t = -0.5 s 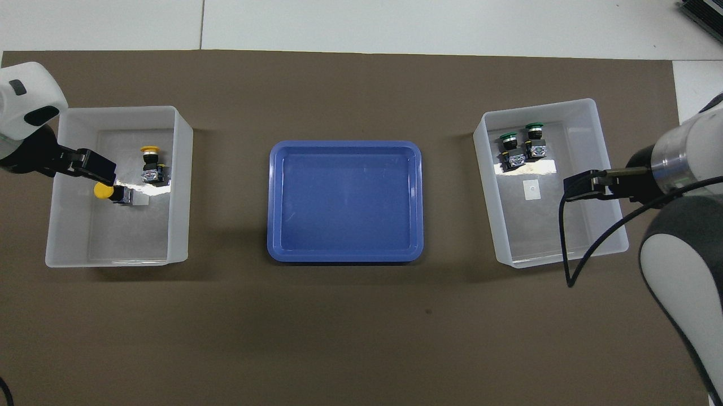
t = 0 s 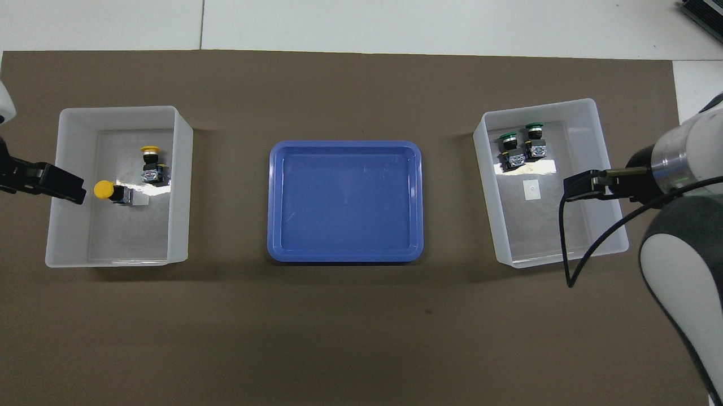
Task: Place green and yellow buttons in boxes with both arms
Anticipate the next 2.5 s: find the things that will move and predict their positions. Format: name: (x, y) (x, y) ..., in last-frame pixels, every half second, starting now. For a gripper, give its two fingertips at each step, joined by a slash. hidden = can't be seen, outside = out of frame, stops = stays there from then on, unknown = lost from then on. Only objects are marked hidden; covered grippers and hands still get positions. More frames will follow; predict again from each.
robot's left gripper: (77, 196)/(14, 187) (87, 195)/(27, 186) (85, 184)/(24, 175) stops

